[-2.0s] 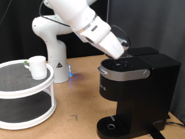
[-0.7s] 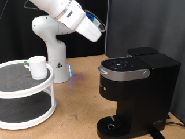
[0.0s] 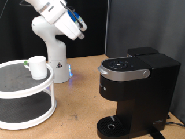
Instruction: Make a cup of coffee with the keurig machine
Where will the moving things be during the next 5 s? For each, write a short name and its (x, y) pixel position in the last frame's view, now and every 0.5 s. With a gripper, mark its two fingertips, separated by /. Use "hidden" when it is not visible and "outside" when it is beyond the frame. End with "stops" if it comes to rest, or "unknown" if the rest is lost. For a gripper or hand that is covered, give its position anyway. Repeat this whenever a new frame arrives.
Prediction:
white robot gripper: (83, 38)/(82, 37) (75, 36)/(75, 34) (63, 30)/(62, 28) (55, 28)/(55, 26) (46, 26)/(46, 24) (36, 23)/(37, 22) (26, 21)/(27, 19) (24, 33)/(26, 31) (23, 48)/(25, 45) (23, 57)/(27, 52) (24, 61)/(28, 54)

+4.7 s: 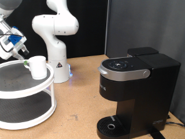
white mug with green-taped handle: (37, 67) (37, 67) (37, 67) (37, 67) (38, 65) (38, 60) (39, 59) (47, 60) (60, 64) (68, 66) (70, 77)
white robot gripper: (23, 59)/(27, 53) (24, 62)/(29, 55) (26, 64)/(31, 57) (28, 67)/(33, 59) (28, 62)/(29, 60) (26, 58)/(28, 56) (27, 57)/(29, 54) (34, 58)/(36, 55) (46, 61)/(49, 58) (55, 64)/(57, 61) (57, 74)/(59, 71)

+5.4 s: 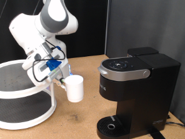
white mug with green-taped handle: (74, 88) (79, 95) (86, 100) (95, 104) (102, 109) (106, 112) (105, 117) stops
white robot gripper: (60, 85)/(63, 81) (65, 92)/(68, 88) (72, 97)/(75, 93) (82, 101)/(84, 97) (89, 105)/(91, 101) (92, 108)/(95, 104) (93, 111)/(97, 107) (90, 114)/(95, 103) (85, 109)/(91, 96) (81, 102)/(86, 88) (80, 92)/(85, 78)

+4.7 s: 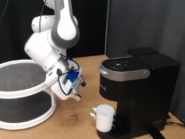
white robot gripper: (79, 99)/(84, 85) (80, 87)/(85, 73) (88, 73)/(90, 61) (94, 54)/(96, 46) (101, 43)/(101, 37) (109, 36)/(105, 30) (115, 37)/(106, 31) (121, 37)/(109, 32) (126, 36)/(112, 32) (132, 35)/(116, 32) (130, 50)/(117, 46)

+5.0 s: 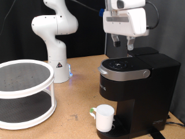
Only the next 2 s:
white robot gripper: (130, 50)/(117, 46) (123, 57)/(118, 55) (120, 63)/(117, 61) (121, 66)/(117, 65) (120, 66)/(117, 65)

